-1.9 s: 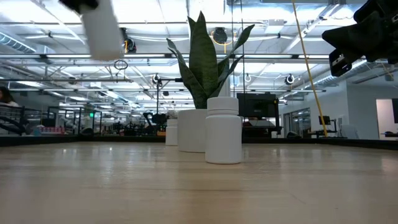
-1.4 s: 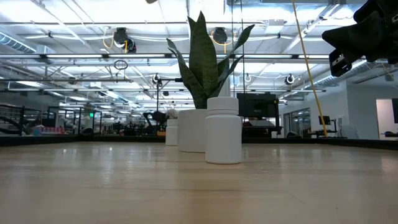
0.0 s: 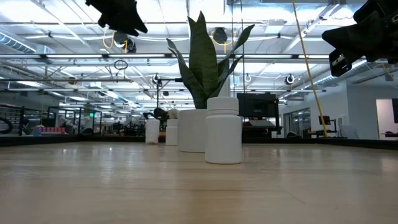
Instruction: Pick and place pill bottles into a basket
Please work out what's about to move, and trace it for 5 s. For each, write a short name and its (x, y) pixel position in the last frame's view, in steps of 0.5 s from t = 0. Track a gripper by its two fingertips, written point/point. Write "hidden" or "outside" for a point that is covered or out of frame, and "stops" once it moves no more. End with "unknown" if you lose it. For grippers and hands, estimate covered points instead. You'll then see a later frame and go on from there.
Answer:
white pill bottle: (152, 131) (150, 132) (149, 132) (149, 132) (149, 132) (147, 131) (143, 114) (142, 68) hidden hidden hidden
robot's left gripper: (139, 36)/(147, 33) (150, 86)/(155, 86) (151, 107)/(156, 108) (152, 117)/(156, 115) (151, 130)/(154, 130) (150, 130)/(153, 130) (146, 114)/(149, 113) (145, 47)/(145, 39) outside outside outside
robot's right gripper: (324, 39)/(324, 39) (324, 39)/(324, 39) (324, 39)/(324, 39) (324, 39)/(324, 39) (324, 39)/(324, 39) (324, 39)/(324, 39) (324, 39)/(324, 39) (324, 39)/(324, 39) (326, 18)/(326, 18) (321, 6)/(321, 6) outside/(303, 9)

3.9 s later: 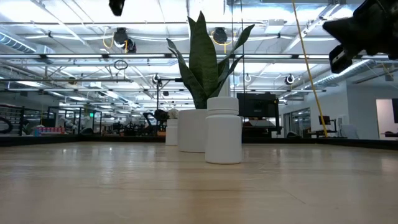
robot's right gripper: (324, 30)/(324, 30) outside outside/(311, 5) outside/(265, 9) outside outside outside outside outside outside outside

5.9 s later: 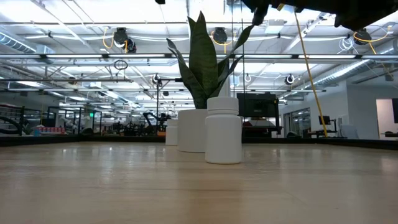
white pill bottle: hidden hidden (226, 5) (211, 24) (196, 44) hidden (226, 91) (226, 92) (232, 100) hidden hidden
robot's left gripper: outside outside outside (105, 20)/(103, 18) (105, 26)/(103, 24) (106, 38)/(102, 34) (106, 43)/(102, 39) (106, 44)/(102, 40) (106, 46)/(102, 42) (107, 47)/(103, 43) (106, 52)/(102, 48)
robot's right gripper: outside outside (237, 3)/(239, 10) (229, 5)/(233, 9) (198, 32)/(202, 36) (194, 65)/(199, 68) (223, 83)/(226, 85) (227, 83)/(229, 83) (235, 94)/(236, 93) (213, 89)/(214, 90) (207, 102)/(206, 102)

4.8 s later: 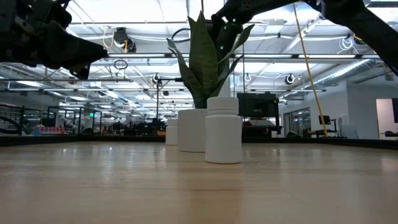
white pill bottle: hidden hidden hidden (227, 101) (232, 109) (234, 117) hidden (235, 129) stops
robot's left gripper: (106, 51)/(102, 48) (106, 52)/(102, 49) (105, 59)/(101, 56) (105, 62)/(101, 59) (105, 61)/(101, 58) stops
robot's right gripper: (206, 91)/(206, 92) (210, 107)/(209, 106) (210, 94)/(209, 93) (230, 92)/(228, 90) (235, 103)/(234, 101) (236, 110)/(234, 108) (233, 110)/(231, 109) (235, 118)/(233, 117) (231, 118)/(229, 116) (234, 118)/(232, 114) (242, 89)/(242, 89)

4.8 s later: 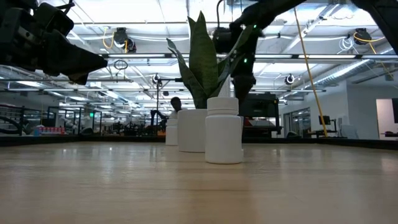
robot's left gripper: (107, 62)/(103, 59) (109, 48)/(106, 44) (113, 38)/(110, 34) (113, 40)/(110, 35) (113, 44)/(111, 38) (132, 46)/(131, 41) (182, 12)/(181, 3) (212, 9)/(211, 1) (211, 35)/(211, 10) (201, 40)/(198, 12) (215, 80)/(217, 62)
robot's right gripper: (238, 105)/(238, 103) (245, 62)/(245, 62) (273, 36)/(273, 36) (306, 47)/(306, 47) (315, 63)/(315, 63) stops

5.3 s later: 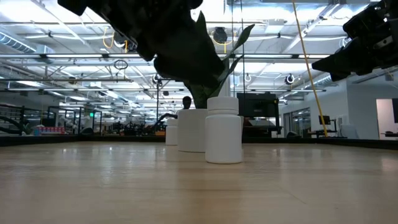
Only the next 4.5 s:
white pill bottle: (223, 131) (223, 131) (223, 131) (223, 131) (225, 120) (229, 102) (232, 84) (220, 62) (197, 36) (178, 15)
robot's left gripper: (216, 81)/(220, 66) (221, 82)/(225, 67) (220, 82)/(226, 69) (224, 104)/(231, 99) (229, 122)/(236, 119) (231, 120)/(239, 116) (235, 115)/(241, 109) outside outside (180, 23)/(182, 17)

